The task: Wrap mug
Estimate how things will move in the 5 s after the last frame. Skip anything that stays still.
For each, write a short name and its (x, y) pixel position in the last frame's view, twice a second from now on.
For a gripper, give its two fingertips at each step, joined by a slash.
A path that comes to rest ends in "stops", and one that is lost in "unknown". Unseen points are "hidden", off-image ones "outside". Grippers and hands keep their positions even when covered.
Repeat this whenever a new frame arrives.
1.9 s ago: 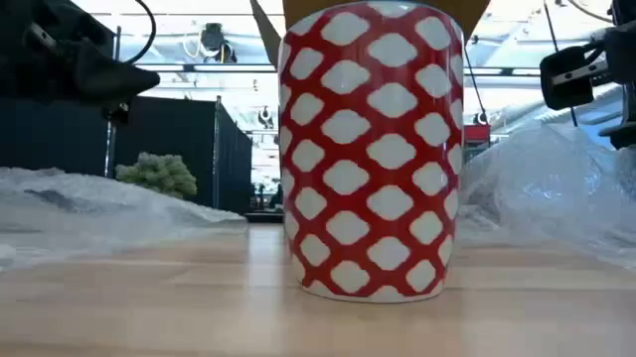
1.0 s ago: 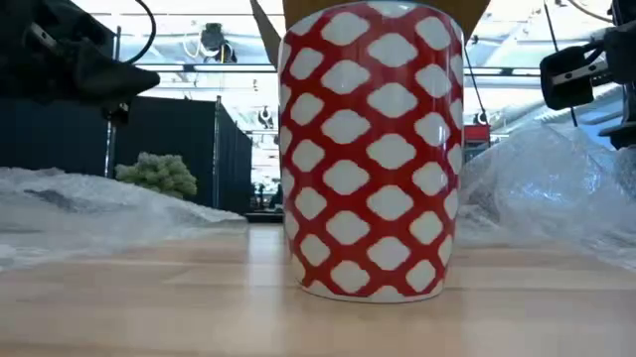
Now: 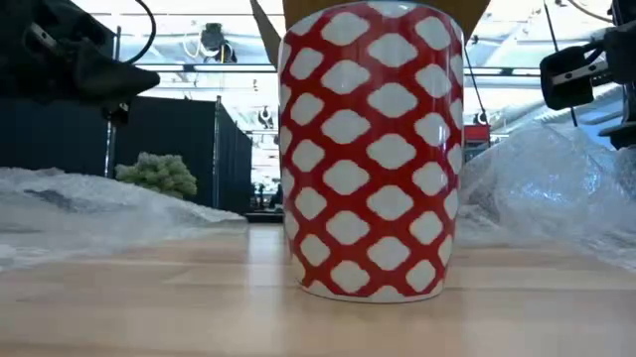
right gripper: outside outside outside outside (574, 31)/(577, 35) (486, 45)/(490, 49) (452, 57)/(459, 60) (444, 46)/(456, 52) (423, 49)/(442, 56) (424, 57)/(440, 63) (426, 65)/(438, 69)

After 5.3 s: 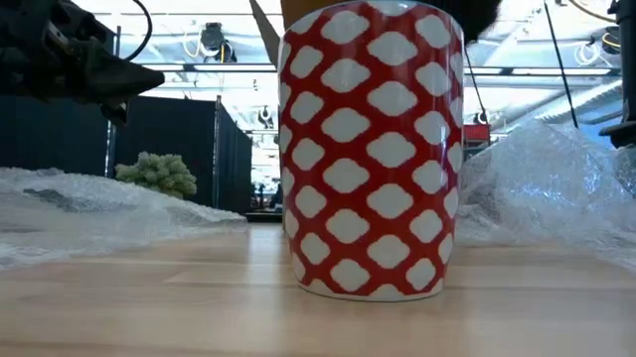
pink textured mug: hidden (610, 73) hidden hidden (604, 190) (587, 161) hidden hidden hidden hidden hidden
bubble wrap sheet: (556, 193) (556, 193) (556, 189) (557, 210) (558, 236) stops
right gripper: (427, 69)/(437, 73) (634, 69)/(631, 64) outside outside (624, 193)/(614, 184) (592, 169)/(590, 159) outside outside outside outside outside

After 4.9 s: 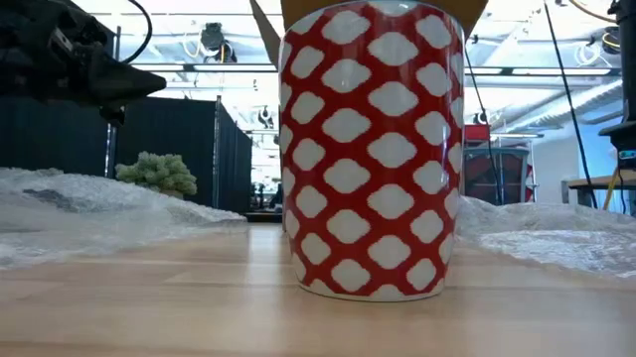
bubble wrap sheet: (558, 234) (558, 234) (558, 233) (558, 233) (558, 233) (562, 219) (578, 155) (576, 162) (574, 158) (573, 149) (573, 147)
left gripper: (166, 82)/(163, 86) (166, 82)/(163, 86) (166, 82)/(163, 86) (166, 82)/(163, 86) (166, 82)/(163, 86) (166, 79)/(163, 83) (165, 64)/(162, 68) (166, 68)/(163, 72) (166, 72)/(163, 76) (167, 80)/(164, 84) (167, 80)/(164, 84)

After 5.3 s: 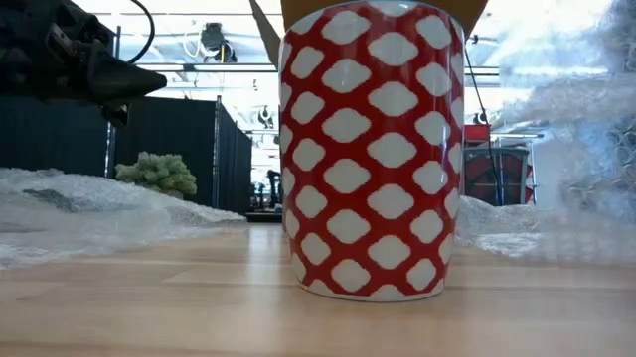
bubble wrap sheet: (573, 147) (575, 152) (576, 157) (579, 163) (584, 168) (586, 169) (585, 161) (583, 153) (582, 148) stops
left gripper: (167, 80)/(164, 84) (180, 50)/(177, 54) (192, 20)/(189, 24) (236, 9)/(233, 13) (327, 27)/(322, 31) (395, 38)/(391, 42) (417, 40)/(412, 44) stops

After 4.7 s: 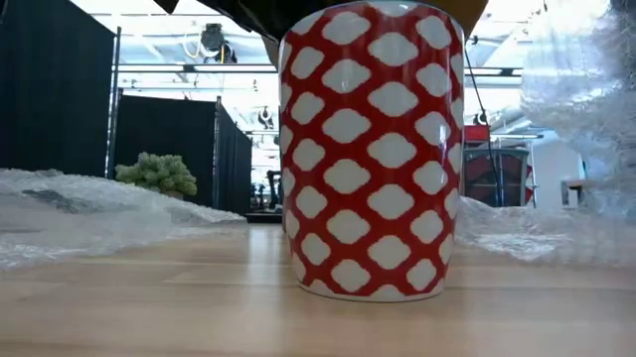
bubble wrap sheet: (581, 145) (581, 145) (582, 145) (584, 148) (587, 156) (591, 165) (591, 159) (591, 154) (591, 167) (592, 194) (591, 190)
left gripper: (417, 42)/(412, 46) (417, 42)/(412, 46) (417, 42)/(412, 46) (417, 42)/(412, 46) (417, 42)/(412, 46) (417, 42)/(412, 46) (417, 42)/(412, 46) (417, 42)/(412, 46) (421, 40)/(416, 44) (438, 42)/(433, 46) (491, 61)/(486, 65)

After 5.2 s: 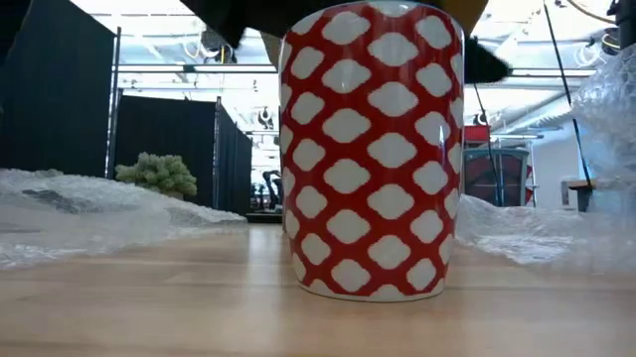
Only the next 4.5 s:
bubble wrap sheet: (590, 188) (590, 192) (589, 196) (588, 198) (588, 200) (588, 202) (586, 202) (584, 196) (584, 195) (587, 211)
red and white patterned mug: (371, 150) (376, 150) (382, 150) stops
left gripper: (512, 69)/(508, 73) (560, 76)/(557, 80) (607, 83)/(606, 87) (634, 87)/(634, 91) (634, 85)/(634, 90) (634, 84)/(634, 89) (634, 82)/(634, 87) (634, 50)/(634, 59) outside outside

